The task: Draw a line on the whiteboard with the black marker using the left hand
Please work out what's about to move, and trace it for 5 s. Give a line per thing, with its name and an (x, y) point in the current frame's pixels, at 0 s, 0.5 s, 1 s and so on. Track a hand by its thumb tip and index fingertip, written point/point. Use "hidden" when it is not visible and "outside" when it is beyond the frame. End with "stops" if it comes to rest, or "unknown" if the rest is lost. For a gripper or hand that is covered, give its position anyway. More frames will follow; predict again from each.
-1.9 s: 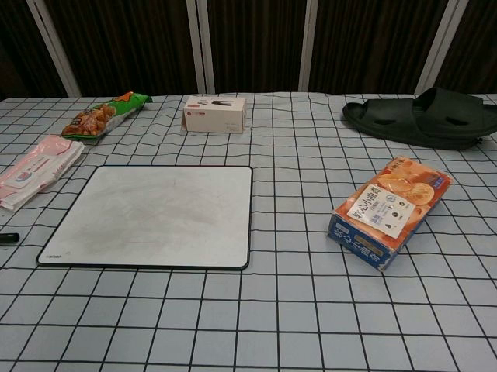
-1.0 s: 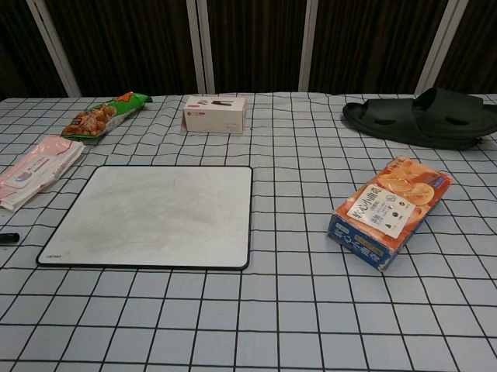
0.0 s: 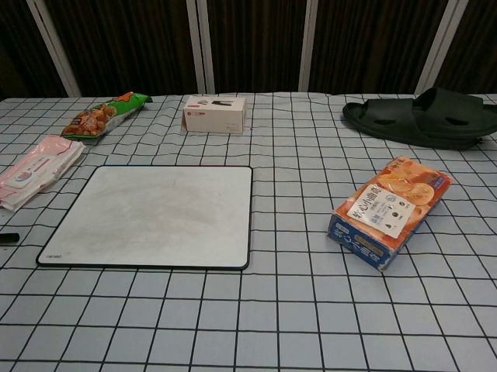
black marker with green label: (6, 238) (6, 238) (7, 237) (12, 166) (93, 126) (165, 134) (197, 155) (203, 162) (183, 167) (141, 125) (152, 129)
left robot hand: outside outside outside (23, 155)/(23, 141) (100, 124)/(96, 109) (170, 128)/(166, 112) (202, 149)/(199, 133) (208, 157)/(206, 141) (191, 162)/(191, 146) (147, 120)/(146, 103) (157, 125)/(153, 106)

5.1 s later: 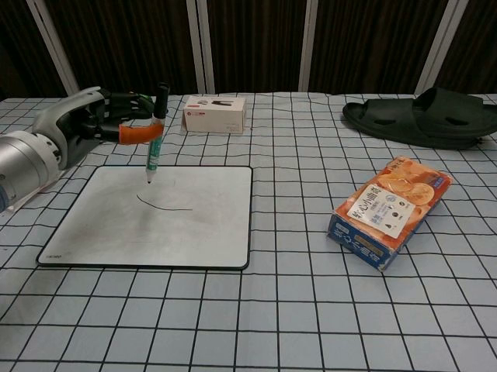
black marker with green label: (157, 133) (169, 153) (175, 160) (177, 162) (178, 168) (163, 182) (130, 159) (81, 85) (37, 169) (22, 219) (26, 231)
left robot hand: (162, 129)/(158, 110) (175, 148)/(171, 133) (181, 155)/(178, 140) (184, 156)/(181, 142) (185, 162)/(183, 148) (170, 177)/(169, 161) (134, 153)/(130, 135) (85, 80)/(79, 60) (52, 174)/(57, 159) (25, 220)/(34, 202) outside

